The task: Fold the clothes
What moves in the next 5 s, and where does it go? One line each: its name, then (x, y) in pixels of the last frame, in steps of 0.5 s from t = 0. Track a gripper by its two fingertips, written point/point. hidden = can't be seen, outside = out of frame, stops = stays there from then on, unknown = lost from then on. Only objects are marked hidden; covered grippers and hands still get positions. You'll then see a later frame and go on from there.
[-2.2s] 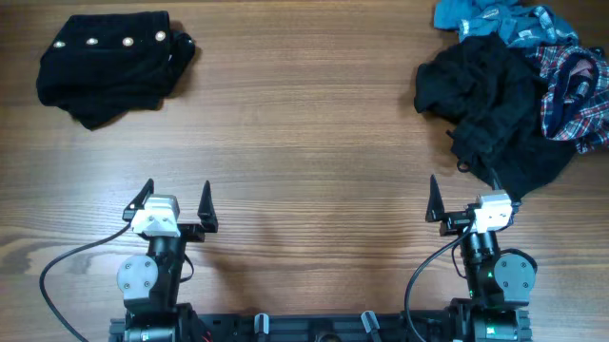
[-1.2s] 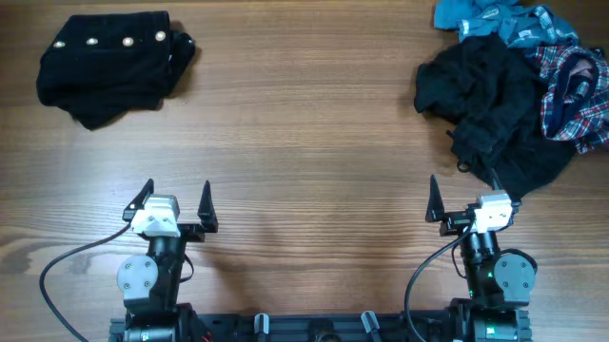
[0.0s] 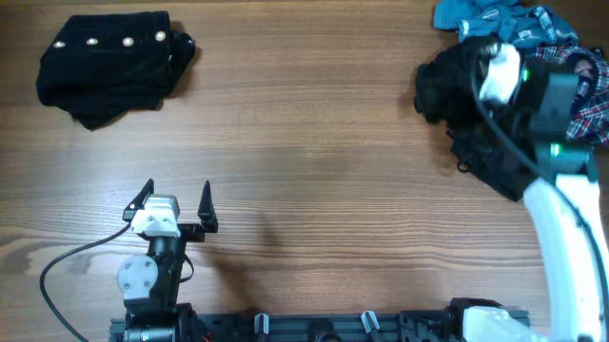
plaid sleeveless top with navy trim: (574, 93) (574, 93) (574, 93) (574, 93) (574, 92) (574, 91) (567, 85) (550, 72) (402, 92) (394, 88) (387, 100)
robot's left gripper: (152, 181)/(204, 182) (152, 181)/(204, 182) (152, 181)/(204, 182) (152, 181)/(204, 182) (152, 181)/(204, 182) (152, 181)/(204, 182) (152, 181)/(204, 182) (152, 181)/(204, 182) (152, 180)/(204, 182) (150, 171)/(206, 178) (113, 163)/(180, 168)
robot's right gripper: (418, 85)/(459, 88) (455, 78)/(492, 87) (546, 105)/(581, 140) (545, 105)/(574, 129) (547, 110)/(567, 125) (544, 125)/(544, 125) (572, 88)/(572, 88) (540, 4)/(540, 4) outside outside (237, 15)/(237, 15)

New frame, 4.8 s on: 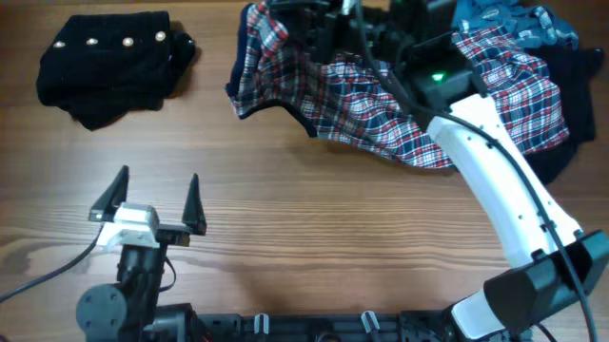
plaid sleeveless top with navy trim: (400, 93) (367, 111) (334, 128) (310, 143) (319, 145) (326, 147) stops
robot's left gripper: (125, 166)/(189, 173) (110, 163)/(177, 165) (107, 164)/(174, 165) (109, 165)/(175, 166) (114, 163)/(180, 167) (142, 160)/(205, 177) (138, 162)/(190, 159) (185, 139)/(221, 131) (199, 130)/(229, 119) (183, 103)/(220, 90) (201, 128)/(232, 112)
robot's right gripper: (269, 9)/(270, 9) (198, 26)/(198, 26) (172, 50)/(195, 30) (204, 31)/(236, 5) (224, 90)/(257, 74) (221, 106)/(255, 75) (259, 54)/(305, 27) (321, 41)/(367, 31) (337, 42)/(381, 36) (353, 41)/(398, 37) (400, 28)/(444, 34)

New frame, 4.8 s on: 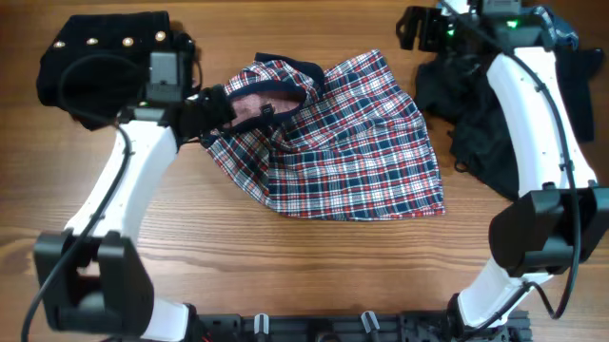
plaid sleeveless top with navy trim: (329, 144) (329, 144) (329, 144) (326, 146) (316, 152) (306, 156) stops
crumpled black garment: (509, 107) (509, 107) (509, 107) (509, 107) (509, 107) (509, 107) (509, 107) (509, 107) (509, 107) (516, 105) (521, 105)
robot's left gripper: (195, 122)/(229, 106) (201, 128)/(228, 115) (214, 121)/(214, 121) (199, 151)/(199, 151) (138, 156)/(138, 156) (120, 172)/(120, 172) (86, 194)/(115, 152) (139, 149)/(172, 116) (155, 138)/(192, 110) stops
robot's right gripper: (399, 28)/(443, 33) (399, 28)/(443, 34) (399, 29)/(443, 34) (399, 31)/(443, 36) (399, 31)/(442, 36) (398, 43)/(441, 48) (395, 45)/(439, 46) (391, 72)/(422, 73) (393, 87)/(431, 91) (417, 67)/(456, 75) (423, 55)/(463, 62)

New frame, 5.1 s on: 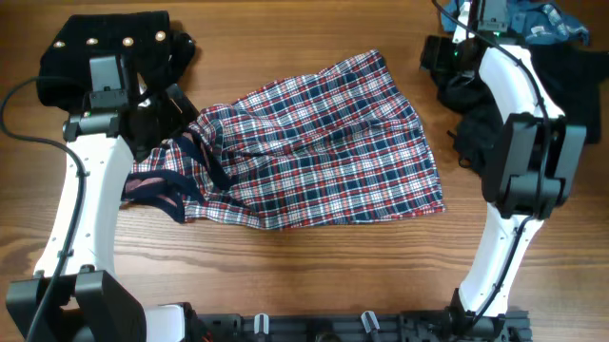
plaid sleeveless top with navy trim: (302, 158) (302, 158) (302, 158) (302, 158) (302, 158) (302, 158) (302, 158) (301, 157) (296, 152) (291, 147) (290, 146)
crumpled black garment: (522, 105) (543, 107) stops
robot's left gripper: (154, 136)/(191, 108) (153, 133)/(190, 104) (153, 132)/(190, 104) (155, 143)/(192, 115) (173, 163)/(217, 145) (189, 147)/(228, 129) (215, 137)/(228, 131) (215, 102)/(215, 102) (174, 63)/(174, 63) (155, 59)/(155, 59) (167, 64)/(167, 64)
robot's right gripper: (424, 58)/(464, 65) (460, 58)/(499, 69) (444, 54)/(482, 63) (411, 37)/(452, 39) (386, 40)/(426, 38) (387, 41)/(428, 37) (388, 41)/(430, 37) (389, 41)/(430, 37) (390, 42)/(431, 39) (383, 58)/(418, 57) (369, 52)/(399, 48)

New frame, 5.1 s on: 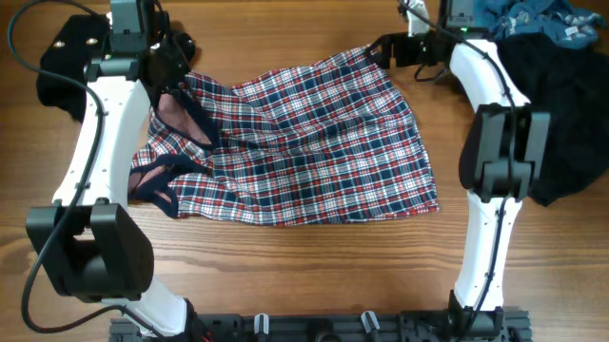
plaid sleeveless top with navy trim: (290, 146) (290, 146) (290, 146) (290, 146) (291, 145) (293, 141) (296, 136) stops
robot's left gripper: (167, 65)/(167, 65) (167, 66)/(167, 66) (167, 68)/(167, 68) (167, 68)/(167, 68) (167, 68)/(167, 68) (164, 52)/(164, 52) (143, 46)/(176, 29) (136, 67)/(181, 48) (148, 132)/(197, 114) (168, 166)/(216, 150) (174, 171)/(219, 154)
robot's right gripper: (365, 53)/(394, 48) (345, 53)/(373, 45) (348, 53)/(374, 46) (351, 59)/(371, 55) (364, 60)/(364, 60) (404, 46)/(404, 46) (411, 37)/(414, 37) (412, 40)/(447, 42) (404, 94)/(442, 102) (361, 158)/(398, 161) (362, 179)/(401, 184)

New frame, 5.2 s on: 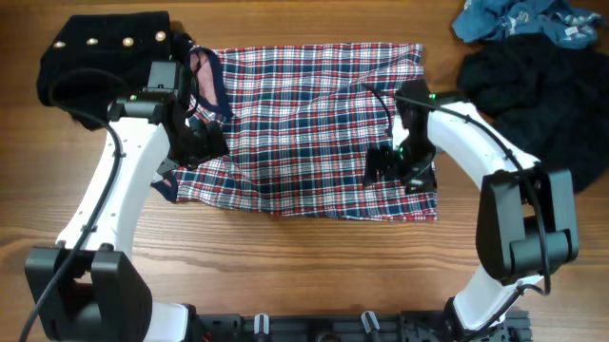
plaid sleeveless top with navy trim: (298, 132) (298, 132) (298, 132) (298, 132) (298, 132) (306, 130) (313, 129) stops
robot's left gripper: (172, 168)/(217, 151) (172, 155)/(217, 137) (172, 143)/(217, 125) (178, 143)/(221, 125) (179, 134)/(222, 115) (177, 119)/(220, 100) (182, 112)/(223, 95) (197, 131)/(239, 124) (211, 133)/(240, 123) (223, 127)/(234, 123) (206, 94)/(207, 93)
robot's right gripper: (365, 185)/(404, 193) (365, 185)/(406, 194) (364, 177)/(404, 187) (363, 169)/(402, 179) (363, 169)/(403, 179) (394, 170)/(434, 185) (405, 171)/(445, 186) (409, 142)/(451, 153) stops

